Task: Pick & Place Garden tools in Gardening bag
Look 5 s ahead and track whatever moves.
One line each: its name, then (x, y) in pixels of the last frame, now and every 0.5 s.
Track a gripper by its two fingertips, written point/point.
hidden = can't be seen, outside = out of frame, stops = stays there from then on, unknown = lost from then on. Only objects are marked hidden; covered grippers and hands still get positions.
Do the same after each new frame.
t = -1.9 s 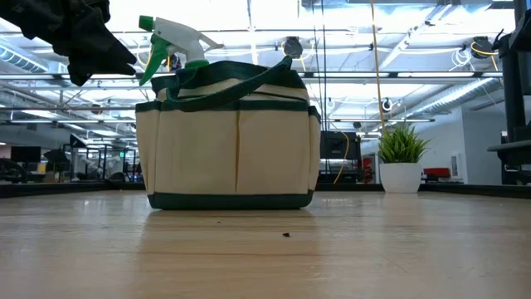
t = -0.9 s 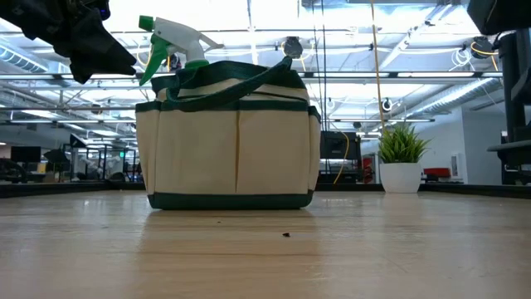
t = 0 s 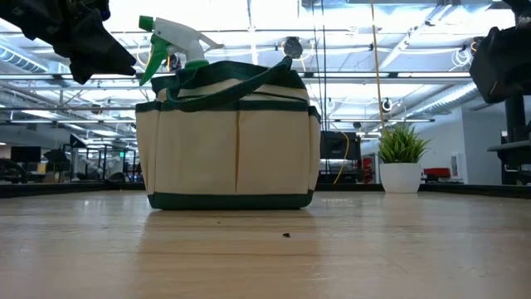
robot's right gripper: outside outside outside outside outside outside (495, 175)/(494, 176) (411, 63)/(411, 70) outside outside outside

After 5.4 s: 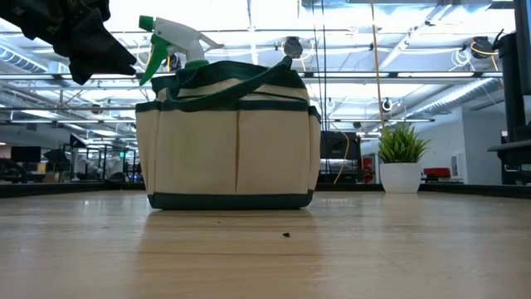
green-handled pruning shears: hidden hidden (319, 7) (301, 20) (271, 41) (267, 60) (260, 79) (258, 86) hidden hidden hidden
robot's right gripper: outside outside outside outside (269, 14)/(273, 18) (270, 36)/(275, 40) (262, 51)/(267, 54) (260, 61)/(265, 63) (246, 67)/(256, 72) (246, 49)/(263, 60) outside

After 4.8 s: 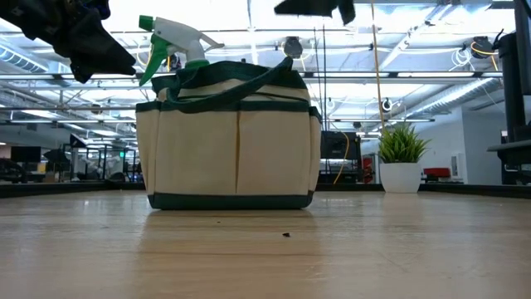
robot's left gripper: (137, 73)/(137, 64) (138, 58)/(135, 47) (118, 11)/outside (109, 6)/outside (118, 22)/(107, 10) (100, 32)/(89, 20) (110, 47)/(99, 38) (123, 70)/(115, 62) (127, 81)/(120, 73) (133, 86)/(128, 80) (133, 82)/(129, 76)
robot's right gripper: outside/(276, 11) outside/(308, 2) outside (406, 6)/(406, 6) (414, 23)/(414, 23) (430, 24)/(430, 24) (435, 49)/(435, 49) (443, 41)/(443, 41) (440, 57)/(440, 57) (455, 58)/(455, 58) (455, 53)/(455, 53)

